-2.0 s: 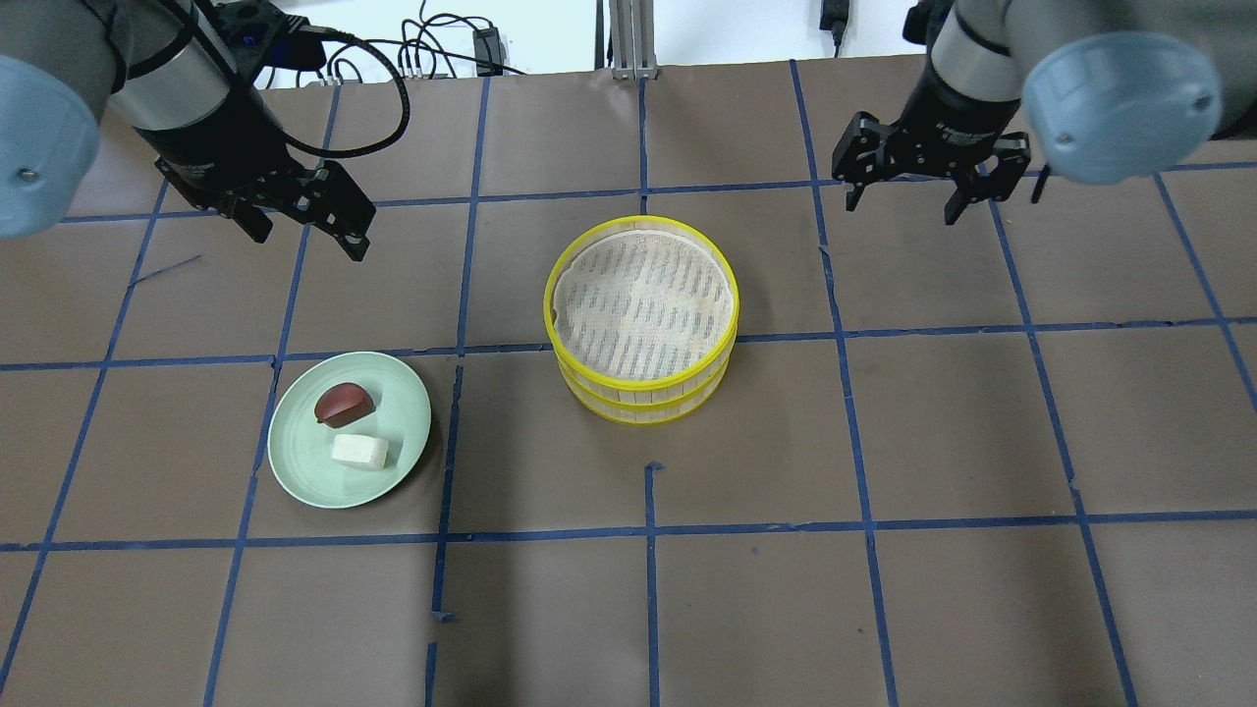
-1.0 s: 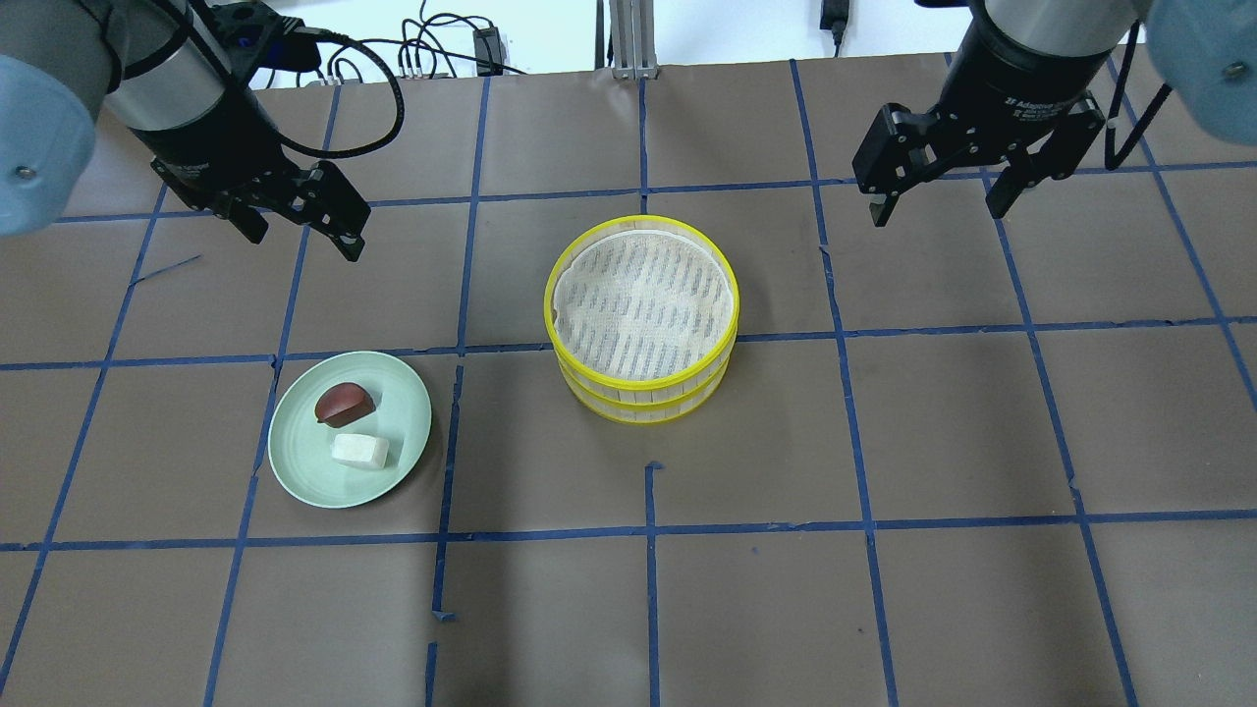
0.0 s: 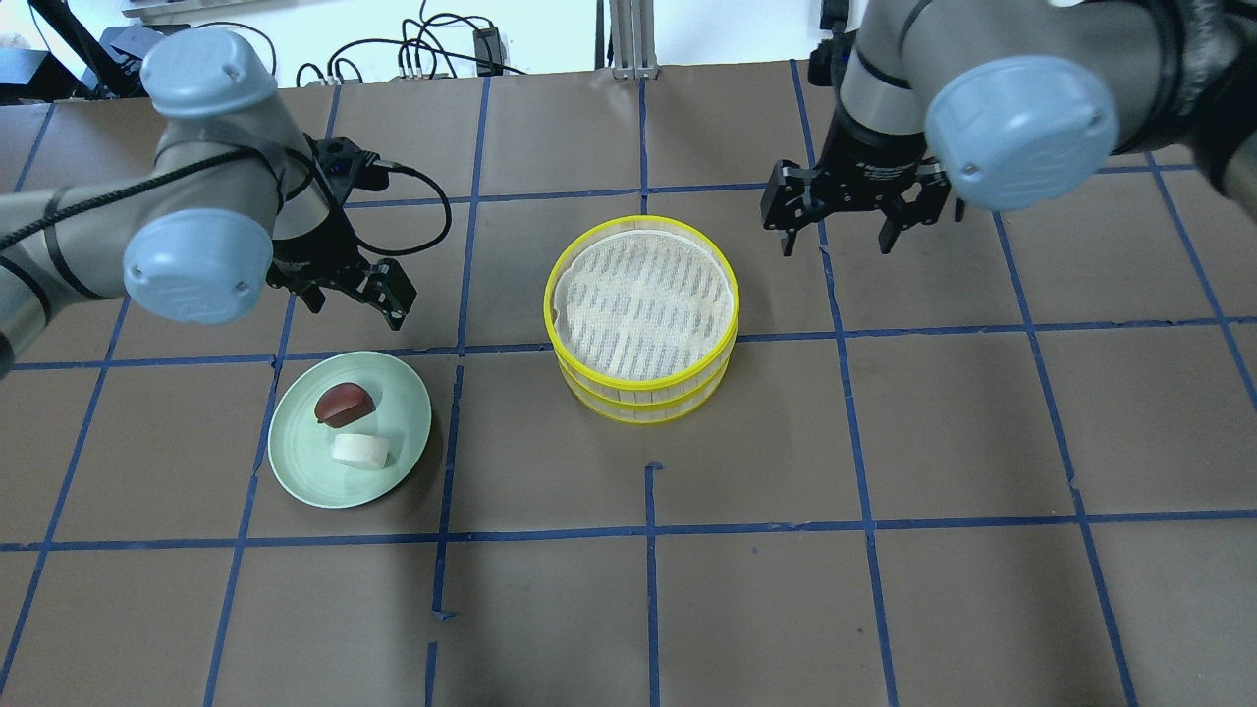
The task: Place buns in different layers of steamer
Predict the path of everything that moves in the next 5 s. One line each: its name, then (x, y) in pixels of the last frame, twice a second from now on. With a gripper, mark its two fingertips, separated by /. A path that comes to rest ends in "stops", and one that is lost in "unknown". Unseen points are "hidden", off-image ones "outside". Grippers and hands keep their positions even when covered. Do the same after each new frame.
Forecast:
white bun: (359, 450) (359, 450) (359, 450) (359, 450) (359, 450) (359, 450) (361, 389) (440, 300) (577, 271) (622, 302) (597, 312)
yellow steamer tray with cloth liner: (640, 310) (640, 310) (640, 308) (637, 298) (636, 287) (724, 263) (831, 238) (882, 246) stops
robot's left gripper: (322, 308)/(395, 324) (304, 378)/(376, 393) (298, 438)/(369, 446) (313, 448)/(383, 452) (326, 451)/(396, 451) (338, 456)/(387, 456) (354, 390)/(364, 389) (426, 303)/(437, 301) (567, 282)/(575, 279) (627, 294)/(651, 285) (528, 270)/(601, 260)
robot's right gripper: (789, 249)/(878, 248) (709, 253)/(789, 256) (700, 274)/(769, 277) (720, 286)/(741, 287) (731, 288)/(739, 289) (808, 263)/(817, 263) (927, 234)/(936, 234) (980, 238)/(989, 238) stops

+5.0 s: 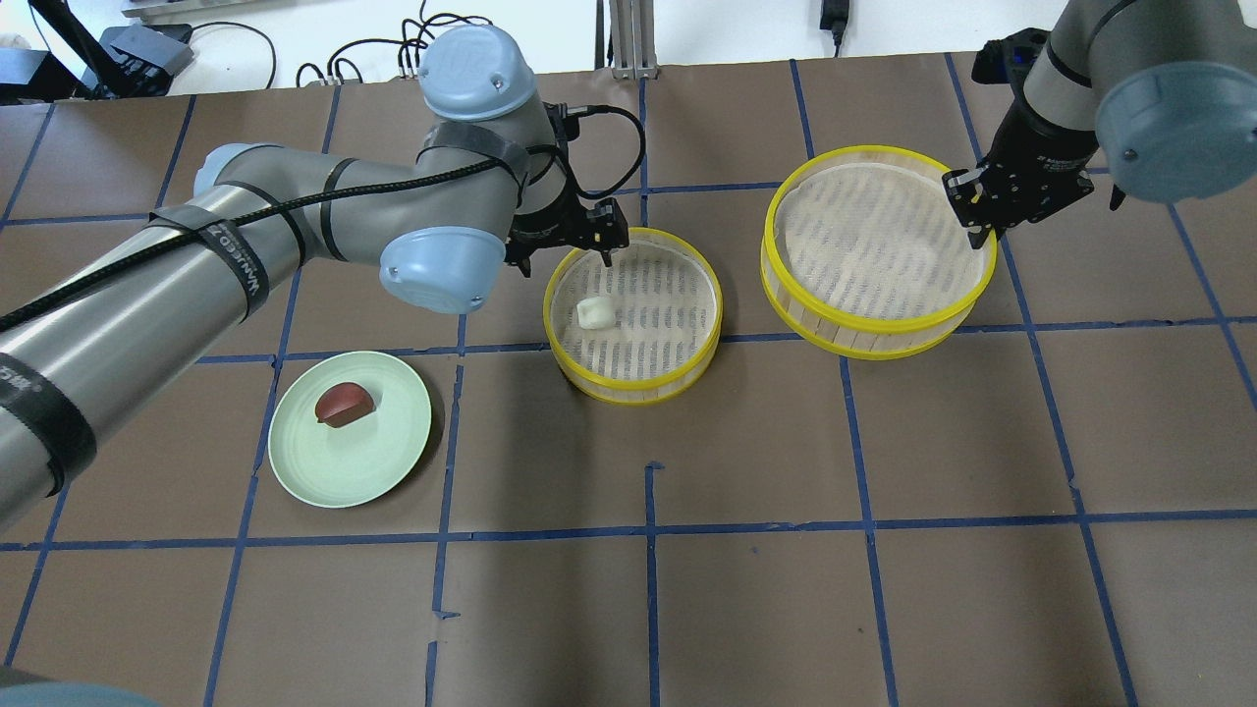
brown bun: (344, 405) (344, 405) (344, 405) (345, 398) (351, 354) (357, 311) (457, 277) (562, 248) (607, 242) (670, 259) (670, 271)
yellow steamer tray with cloth liner: (878, 251) (813, 250) (728, 260) (651, 272) (641, 281) (632, 289) stops
robot's left gripper: (528, 270)/(601, 260) (403, 313)/(475, 315) (320, 368)/(390, 377) (324, 391)/(383, 398) (342, 386)/(366, 389) (354, 307)/(363, 308) (450, 238)/(460, 238) (560, 233)/(568, 232) (569, 238)/(611, 227) (548, 235)/(623, 214) (477, 219)/(559, 209)
robot's right gripper: (973, 243)/(982, 242) (914, 248)/(923, 248) (806, 269)/(815, 270) (742, 283)/(750, 285) (722, 294)/(730, 295) (720, 300)/(728, 301) (720, 304)/(728, 305) (715, 300)/(731, 303) (733, 280)/(785, 287) (841, 240)/(911, 248) (875, 183)/(969, 190)

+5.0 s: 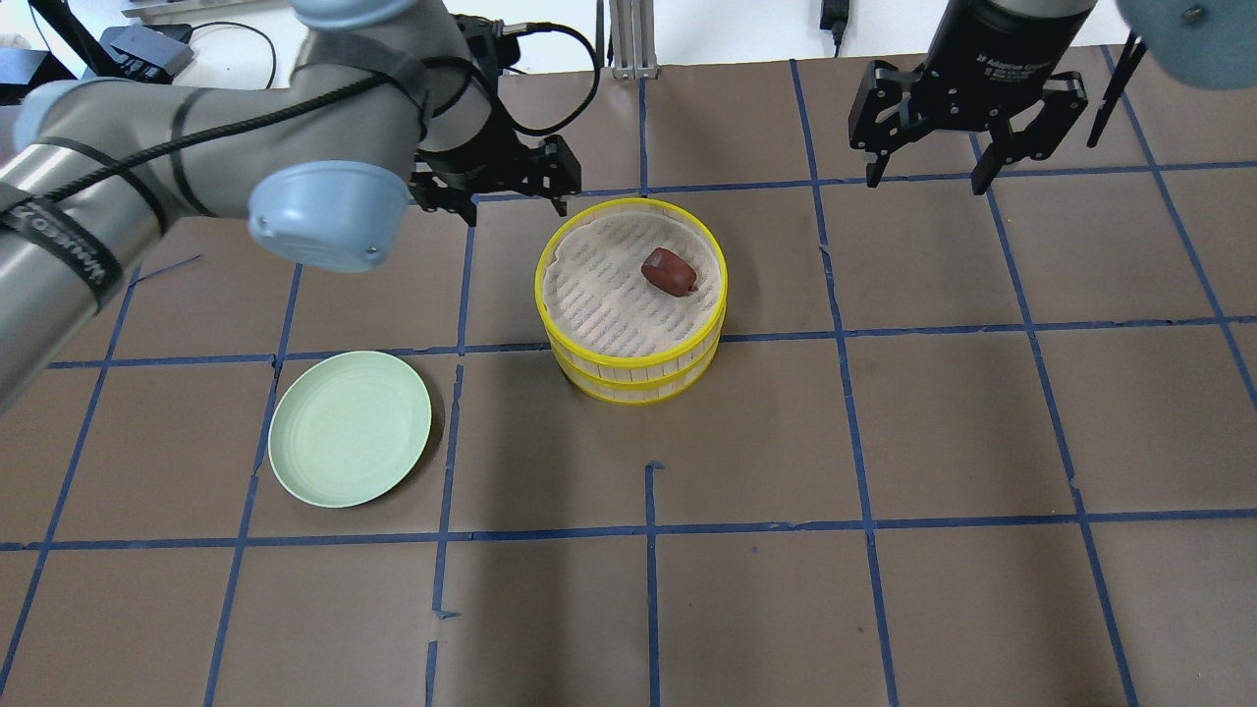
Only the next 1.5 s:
robot's left gripper: (477, 219)/(559, 209) (352, 225)/(442, 217) (325, 241)/(421, 235) (309, 251)/(405, 253)
robot's right gripper: (875, 183)/(969, 190) (887, 206)/(998, 196) (883, 226)/(991, 217) (888, 227)/(997, 218)

